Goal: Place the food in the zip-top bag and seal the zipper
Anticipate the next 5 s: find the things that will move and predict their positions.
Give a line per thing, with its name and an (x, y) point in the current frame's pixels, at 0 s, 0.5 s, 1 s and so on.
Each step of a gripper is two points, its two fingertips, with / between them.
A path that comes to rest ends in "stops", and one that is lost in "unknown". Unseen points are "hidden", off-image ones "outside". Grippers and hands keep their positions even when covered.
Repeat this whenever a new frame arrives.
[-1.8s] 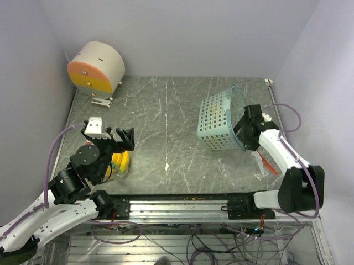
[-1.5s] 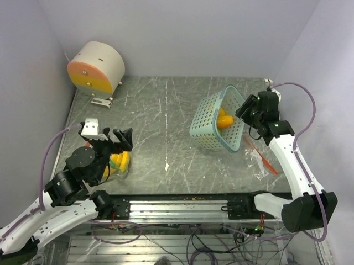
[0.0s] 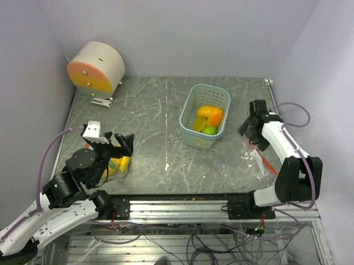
clear zip-top bag with orange zipper: (246, 161) (246, 161) (246, 161) (246, 161) (245, 161) (241, 161) (240, 149) (239, 127) (227, 106) (194, 116) (185, 126)
robot's left gripper: (112, 132)/(133, 134) (119, 131)/(139, 135) (117, 133)/(137, 136) (117, 134)/(138, 138) (119, 134)/(139, 139) (117, 136)/(137, 140) (119, 136)/(139, 140) (126, 134)/(146, 139) (132, 127)/(151, 134) (131, 118)/(149, 126) (130, 113)/(149, 122)
robot's right gripper: (243, 135)/(259, 148) (238, 143)/(253, 156) (244, 151)/(245, 151) (244, 129)/(259, 141) (240, 138)/(256, 148) (248, 144)/(249, 144) (244, 124)/(245, 124) (245, 112)/(245, 112) (227, 87)/(227, 87) (174, 119)/(174, 118) (172, 143)/(172, 142)

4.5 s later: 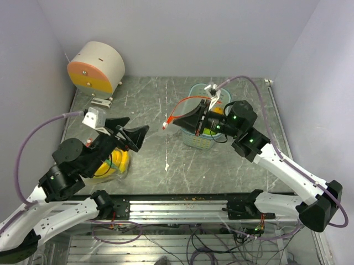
clear zip-top bag with orange zipper: (191, 117) (184, 127) (183, 129) (183, 126) (146, 113) (140, 113) (146, 119) (148, 122) (145, 124) (135, 127) (138, 134)
robot's left gripper: (130, 118)/(148, 125) (132, 114)/(151, 122) (160, 121)/(177, 130) (173, 124)/(177, 126) (139, 116)/(139, 116) (139, 122)/(139, 122) (144, 124)/(144, 124) (144, 124)/(144, 124) (132, 123)/(132, 123) (107, 124)/(107, 124) (124, 132)/(124, 132)
robot's right gripper: (174, 120)/(174, 120) (172, 143)/(172, 142) (172, 145)/(172, 144) (175, 145)/(175, 144) (180, 127)/(182, 125) (157, 115)/(165, 112) (148, 109)/(156, 107) (149, 114)/(158, 113) (159, 117)/(160, 117) (156, 125)/(157, 125) (157, 132)/(164, 130)

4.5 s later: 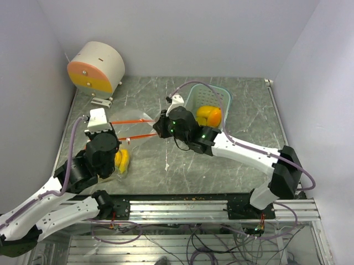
light blue plastic basket: (205, 116) (205, 116) (205, 116) (206, 116) (207, 117) (206, 125) stops
clear zip-top bag with orange zipper: (134, 128) (138, 135) (141, 139) stops
yellow mango: (207, 112) (207, 112) hidden (206, 112) (201, 111) (197, 123) (196, 129) (197, 128) hidden (207, 104) (195, 106)
orange mango: (215, 117) (215, 117) hidden (215, 118) (216, 120) hidden (213, 133) (214, 133) (214, 131) stops
yellow star fruit: (200, 124) hidden (200, 124) (200, 124) (202, 126) (201, 135) (200, 139) (199, 139) (196, 138) (196, 135) (196, 135)
round green fruit: hidden hidden (209, 131) (210, 131) (212, 132) (211, 142) (210, 146) stops
robot's left gripper: (107, 124)/(107, 124) (124, 133)/(124, 133) (128, 132)/(128, 132) (128, 131)/(128, 131) (129, 131)/(129, 131) (129, 130)/(129, 130) (129, 131)/(129, 131) stops
robot's right gripper: (155, 125)/(156, 125) (158, 132)/(165, 130) (178, 111)/(190, 110) (197, 113)/(213, 114) (198, 121)/(208, 122) (197, 135)/(198, 135) (194, 129)/(208, 129) (190, 123)/(204, 126) (192, 131)/(202, 132) (198, 119)/(209, 120) (189, 118)/(198, 115)

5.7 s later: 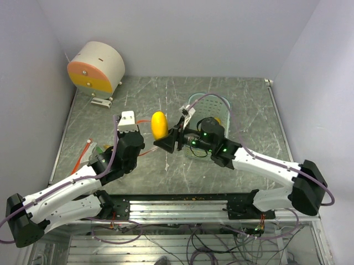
clear zip-top bag with orange zipper: (144, 137) (144, 137) (144, 137) (144, 137) (144, 135) (146, 127) (147, 136) stops
yellow mango: (159, 125) (151, 132) (154, 136) (149, 139) (147, 139) (157, 132) (142, 143) stops
robot's left gripper: (135, 128)/(135, 128) (137, 127)/(137, 127) (137, 126)/(137, 126) (138, 125)/(138, 125) (138, 123)/(138, 123) (130, 123)/(130, 123) (135, 127)/(135, 127) (136, 128)/(136, 128) stops
robot's right gripper: (155, 142)/(160, 135) (145, 147)/(153, 142) (148, 143)/(166, 133) (155, 138)/(173, 128) (156, 143)/(173, 136) (154, 116)/(155, 116) (163, 132)/(174, 126) (192, 110)/(208, 109) (194, 129)/(209, 129) (192, 142)/(205, 142) (199, 133)/(201, 133)

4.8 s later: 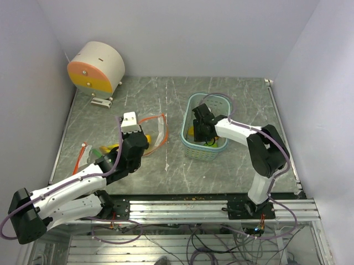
light blue plastic basket: (205, 126) (205, 126) (204, 126) (201, 125) (200, 125) (200, 125) (200, 125) (200, 125) (200, 125) (199, 126) (198, 127)
orange mango: (214, 130) (214, 130) (213, 131) (211, 130) (209, 127) hidden hidden (210, 125) (210, 126) hidden (207, 126)
yellow star fruit: (197, 131) (197, 131) (195, 130) (191, 128) (199, 121) (177, 121) (157, 130) (152, 142) (152, 145) stops
round green fruit: (211, 146) (211, 147) (209, 147) (203, 144) (203, 143) (204, 144) (204, 144) hidden (204, 144) (206, 145) (206, 146)
robot's right gripper: (196, 140)/(201, 140) (195, 120)/(205, 121) (188, 124)/(205, 131) (185, 125)/(197, 131) (197, 123)/(203, 125) (180, 116)/(186, 115) (154, 132)/(159, 130) (150, 137)/(167, 131) (184, 119)/(203, 118) (183, 143)/(200, 139) (182, 146)/(188, 144)

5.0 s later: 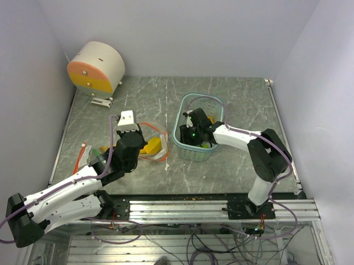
orange mango: (207, 126) (207, 126) (207, 126) (207, 126) (207, 126) (207, 127) (207, 128) (205, 129) (201, 115) (187, 123) (163, 151)
yellow ridged fruit: (191, 146) (190, 140) (176, 133) (158, 144) (152, 139) stops
robot's right gripper: (181, 146)/(188, 144) (187, 132)/(195, 130) (163, 137)/(170, 132) (148, 142)/(158, 135) (155, 136)/(173, 126) (188, 118)/(208, 118) (195, 130)/(213, 128) (200, 128)/(210, 127) (200, 116)/(213, 116) (171, 133)/(181, 126) (157, 158)/(163, 148)

